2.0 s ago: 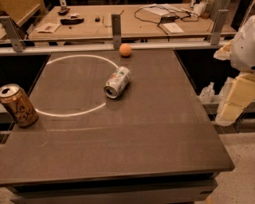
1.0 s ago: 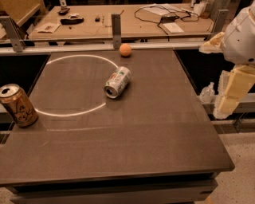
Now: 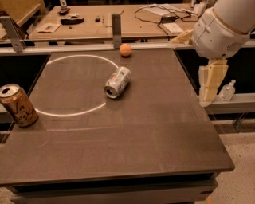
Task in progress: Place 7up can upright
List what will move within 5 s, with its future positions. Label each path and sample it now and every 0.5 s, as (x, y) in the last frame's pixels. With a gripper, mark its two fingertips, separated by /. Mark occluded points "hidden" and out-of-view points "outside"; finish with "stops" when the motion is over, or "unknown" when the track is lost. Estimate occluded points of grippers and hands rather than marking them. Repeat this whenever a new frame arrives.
robot gripper: (168, 45)/(204, 104) (162, 43)/(199, 100) (156, 42)/(193, 97) (144, 35)/(185, 85) (132, 35)/(176, 78) (121, 38)/(166, 73) (110, 40)/(157, 68) (103, 48)/(148, 73) (95, 56)/(139, 79) (94, 62)/(138, 82) (97, 69)/(140, 85)

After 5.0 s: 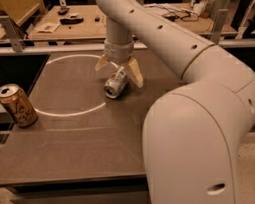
silver 7up can: (118, 82) (117, 83) (117, 83) (118, 81) (124, 74) (129, 64) (133, 56) (137, 63) (137, 73) (137, 81) (135, 86)
robot gripper: (97, 69)/(140, 85) (103, 71)/(137, 84) (108, 73)/(134, 83) (115, 73)/(133, 82) (124, 68)/(138, 81) (130, 61)/(142, 76) (135, 55)/(144, 74) (138, 63)/(146, 83) (137, 74)/(141, 94) (137, 82)/(137, 101) (135, 87)/(134, 106)

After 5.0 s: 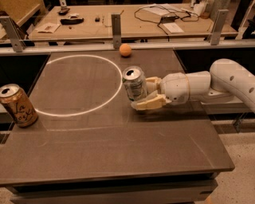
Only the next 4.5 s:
silver 7up can: (135, 86) (136, 87) (139, 88) (139, 89) (140, 89) (141, 90) (141, 90) (135, 95) (115, 101) (110, 101)
robot gripper: (135, 87)/(134, 106) (135, 88)/(134, 106) (137, 89)/(135, 107) (137, 90)/(135, 107) (138, 90)/(136, 107) (139, 91)/(136, 108) (139, 91)/(137, 108) (144, 84)/(144, 118) (145, 81)/(146, 122) (155, 75)/(153, 115)

